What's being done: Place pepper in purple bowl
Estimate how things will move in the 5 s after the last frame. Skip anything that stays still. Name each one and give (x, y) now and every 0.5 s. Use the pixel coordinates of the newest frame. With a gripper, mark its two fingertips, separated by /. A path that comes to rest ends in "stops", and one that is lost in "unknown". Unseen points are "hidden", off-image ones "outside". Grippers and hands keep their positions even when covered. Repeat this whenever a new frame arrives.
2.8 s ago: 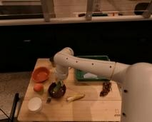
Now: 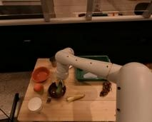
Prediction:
robot's right gripper: (58, 89)/(57, 89) (62, 90)/(53, 89) (66, 89)/(49, 88) stops

